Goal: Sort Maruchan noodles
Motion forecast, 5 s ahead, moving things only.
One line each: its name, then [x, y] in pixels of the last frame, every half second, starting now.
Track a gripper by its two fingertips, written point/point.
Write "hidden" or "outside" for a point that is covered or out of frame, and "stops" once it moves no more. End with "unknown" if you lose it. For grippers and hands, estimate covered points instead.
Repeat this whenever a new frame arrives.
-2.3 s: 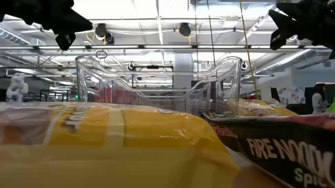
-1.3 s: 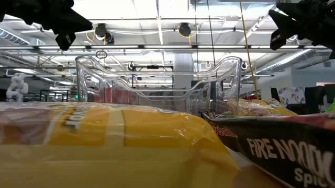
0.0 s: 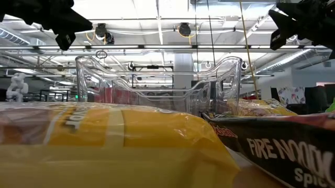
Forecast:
robot's right gripper: [274, 13]/[268, 19] [274, 13]/[268, 19] [273, 13]/[268, 19] [266, 13]/[262, 19] [267, 2]/[263, 9] [254, 32]/[251, 37] [248, 62]/[246, 66] [253, 87]/[252, 89] [256, 100]/[254, 101] [250, 99]/[248, 100] [252, 102]/[250, 102]

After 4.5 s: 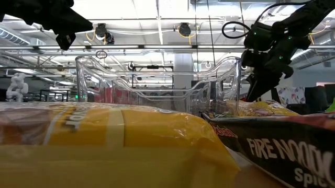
yellow Maruchan noodle packet: [261, 110] [261, 111] [263, 112] [264, 113] [264, 113] [264, 113] [264, 113] [264, 112] [262, 111] [256, 108] [252, 105]
robot's left gripper: [93, 28]/[92, 26] [93, 28]/[92, 26] [93, 28]/[92, 26] [93, 28]/[92, 26] [93, 28]/[92, 26] [96, 18]/[96, 15] outside [104, 2]/outside [138, 7]/[138, 4] [156, 8]/[156, 5] [160, 3]/[160, 1]
robot's right gripper: [250, 99]/[248, 100] [252, 102]/[250, 102] [253, 105]/[251, 107] [255, 107]/[253, 108] [254, 108]/[254, 108] [252, 107]/[252, 107] [252, 107]/[252, 107] [252, 107]/[252, 107] [251, 107]/[251, 107] [248, 101]/[248, 101] [245, 89]/[245, 89]

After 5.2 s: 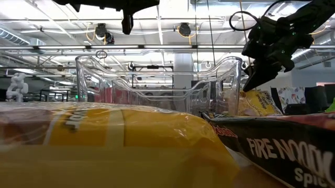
robot's left gripper: [160, 2]/[160, 2] [160, 4]/outside [171, 27]/[172, 21] [189, 40]/[191, 36] [209, 48]/[211, 45] [215, 52]/[217, 49] [217, 55]/[218, 52] [228, 62]/[230, 59] [224, 69]/[226, 67] [232, 80]/[233, 78] [234, 62]/[235, 61]
robot's right gripper: [245, 89]/[245, 89] [245, 89]/[245, 89] [245, 89]/[245, 89] [244, 84]/[244, 84] [244, 83]/[244, 83] [244, 83]/[244, 83] [244, 83]/[244, 83] [244, 82]/[244, 82] [244, 82]/[244, 82] stops

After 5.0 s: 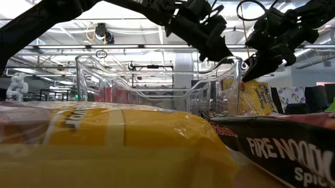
yellow Maruchan noodle packet: [249, 99] [249, 99] [249, 98] [249, 98] [249, 98] [250, 98] [249, 96] [249, 96] [245, 95] [239, 87] [233, 70]
robot's left gripper: [234, 62]/[235, 61] [224, 73]/[226, 72] [229, 81]/[230, 81] [229, 81]/[231, 80] [230, 81]/[230, 80] [232, 80]/[232, 80] [232, 79]/[232, 79] [232, 80]/[232, 80] [232, 79]/[232, 79] [229, 66]/[229, 66] [226, 50]/[226, 50]
robot's right gripper: [244, 79]/[244, 79] [244, 79]/[244, 79] [243, 79]/[243, 79] [243, 79]/[243, 79] [243, 79]/[243, 79] [243, 78]/[243, 78] [241, 73]/[241, 73] [242, 74]/[242, 74] [242, 74]/[242, 74] [242, 62]/[242, 62] [245, 53]/[245, 53]

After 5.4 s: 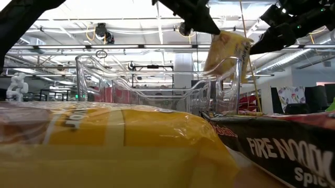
yellow Maruchan noodle packet: [228, 56] [210, 49] [196, 31] [188, 18] [173, 18] [158, 18] [139, 31] [138, 46] [148, 52] [155, 53] [161, 55]
robot's left gripper: [218, 32]/[218, 32] [202, 24]/[202, 24] [185, 4]/[185, 4] outside outside outside outside [139, 5]/[139, 5] [155, 12]/[155, 12] [162, 12]/[162, 12] [161, 15]/[161, 15]
robot's right gripper: [245, 53]/[245, 53] [245, 53]/[245, 53] [245, 53]/[245, 53] [245, 53]/[245, 53] [245, 53]/[245, 53] [245, 50]/[245, 50] [245, 50]/[245, 50] [245, 50]/[245, 50] [245, 50]/[245, 50] [246, 43]/[246, 43] [248, 40]/[248, 40]

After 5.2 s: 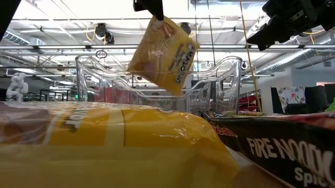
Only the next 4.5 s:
yellow Maruchan noodle packet: [164, 55] [163, 54] [142, 53] [139, 62] [131, 76] [126, 81] [121, 86] [108, 90] stops
robot's left gripper: [160, 19]/[160, 19] [161, 17]/[161, 17] [141, 17]/[141, 17] [140, 23]/[140, 23] [130, 36]/[130, 36] [122, 41]/[122, 41] [112, 50]/[112, 50] [91, 58]/[91, 58] [92, 58]/[94, 59] [109, 44]/[111, 44]
robot's right gripper: [248, 40]/[248, 40] [248, 41]/[248, 41] [247, 41]/[247, 41] [247, 41]/[247, 41] [246, 40]/[246, 40] [245, 38]/[245, 38] [245, 38]/[245, 38] [245, 38]/[245, 38] [245, 38]/[245, 38] [242, 35]/[242, 35]

